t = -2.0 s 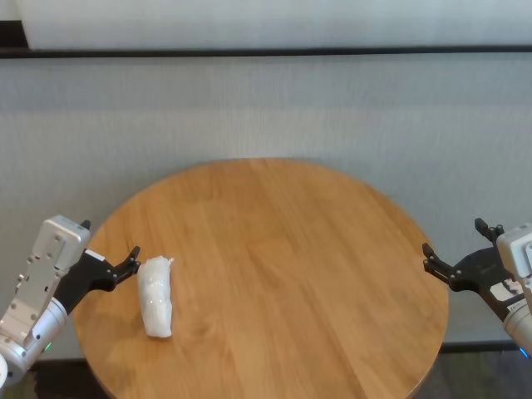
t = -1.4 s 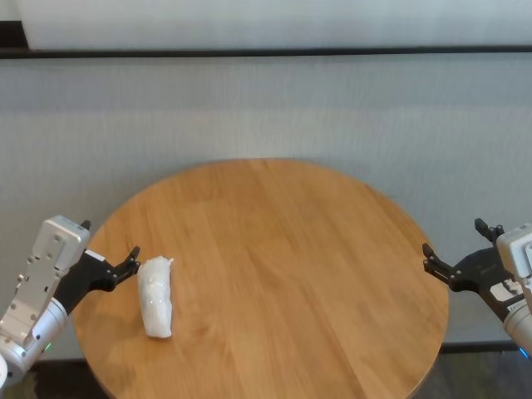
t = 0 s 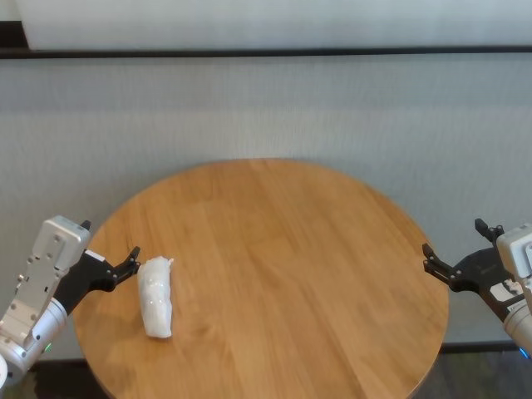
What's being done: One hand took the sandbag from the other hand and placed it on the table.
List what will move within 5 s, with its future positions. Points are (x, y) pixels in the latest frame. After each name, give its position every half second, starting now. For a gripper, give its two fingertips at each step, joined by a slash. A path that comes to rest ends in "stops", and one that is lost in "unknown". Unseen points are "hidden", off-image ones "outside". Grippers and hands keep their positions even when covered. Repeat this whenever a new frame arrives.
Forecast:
left gripper: (87, 222)/(136, 248) (85, 225)/(134, 248) (125, 235)/(174, 250) (134, 278)/(185, 291) (145, 288)/(198, 300) (135, 292)/(189, 301) (132, 295)/(186, 304) stops

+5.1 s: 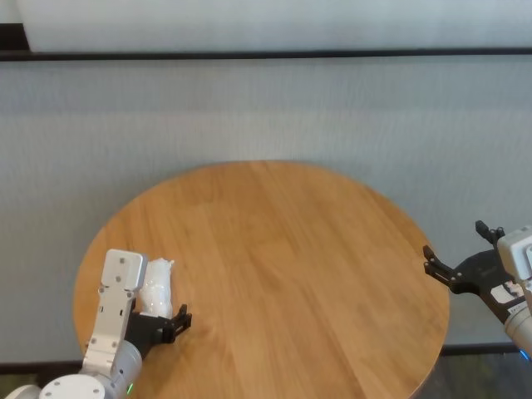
white plastic-wrapped sandbag: (155, 298) (155, 298) (155, 298) (155, 298) (155, 298) (157, 297) (161, 296) (165, 295) stops
left gripper: (130, 298)/(184, 306) (129, 296)/(182, 304) (129, 297)/(181, 306) (131, 299)/(183, 309) (130, 299)/(182, 309) (134, 300)/(179, 308) (141, 300)/(173, 306) (144, 301)/(171, 306) stops

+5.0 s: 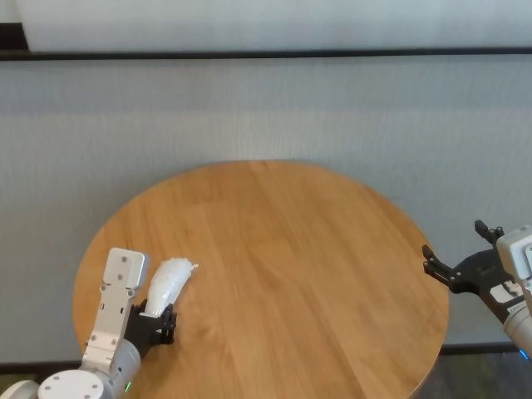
white plastic-wrapped sandbag: (166, 294) (168, 292) (175, 278) (184, 260) (193, 243) (199, 240) (205, 237) (210, 234) (217, 234) (228, 257) (244, 268)
left gripper: (145, 301)/(170, 306) (147, 299)/(172, 303) (154, 285)/(179, 290) (162, 269)/(188, 274) (170, 253)/(196, 259) (173, 249)/(199, 258) (177, 246)/(203, 257) (181, 242)/(206, 255) (186, 243)/(211, 256) (196, 265)/(221, 279) (211, 274)/(236, 291)

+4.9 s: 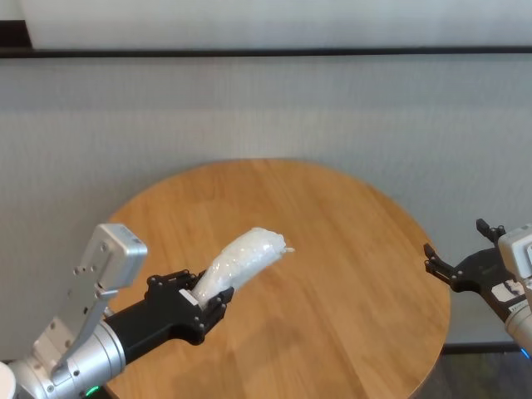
white plastic-wrapped sandbag: (239, 267) (263, 274) (266, 281) (261, 280) (251, 276) stops
left gripper: (206, 273)/(232, 289) (229, 278)/(254, 299) (233, 284)/(257, 308) (229, 283)/(253, 308) (219, 278)/(244, 304) stops
right gripper: (426, 244)/(479, 220) (426, 244)/(479, 220) (426, 244)/(479, 220) (426, 244)/(478, 220) (424, 244)/(476, 219) (424, 244)/(476, 219) (424, 244)/(476, 219) (424, 244)/(476, 219) (420, 238)/(473, 215) (414, 232)/(465, 207) (403, 237)/(450, 205)

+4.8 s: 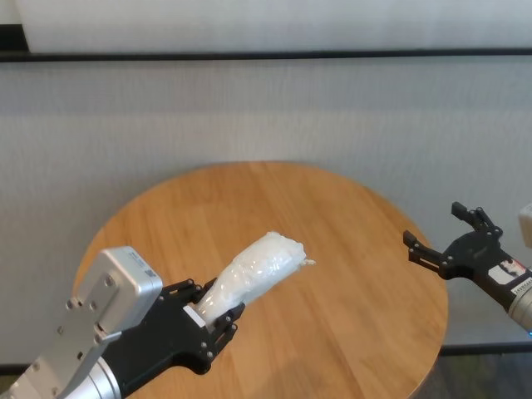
right gripper: (406, 234)/(454, 205) (399, 241)/(444, 204) (390, 262)/(432, 213) (378, 275)/(419, 216) (367, 287)/(406, 223) (361, 297)/(396, 233) (343, 308)/(374, 241) (325, 311)/(354, 245) (308, 310)/(335, 248) (299, 312)/(326, 250) (291, 305)/(317, 244)

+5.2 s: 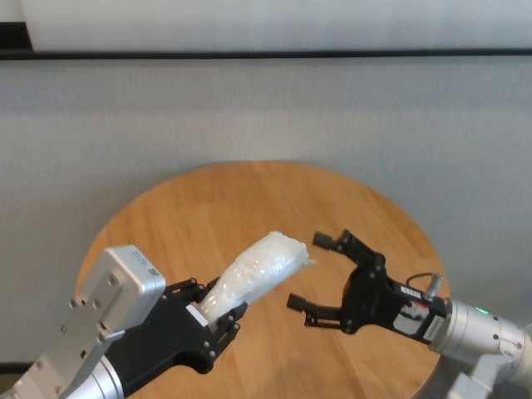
right gripper: (288, 300)/(314, 239) (291, 294)/(316, 230) (293, 289)/(317, 224) (292, 290)/(315, 225) (288, 293)/(310, 228) (280, 299)/(300, 234) (272, 300)/(290, 236) (263, 300)/(280, 238) (255, 299)/(271, 237) (251, 296)/(268, 234) (248, 292)/(267, 230)

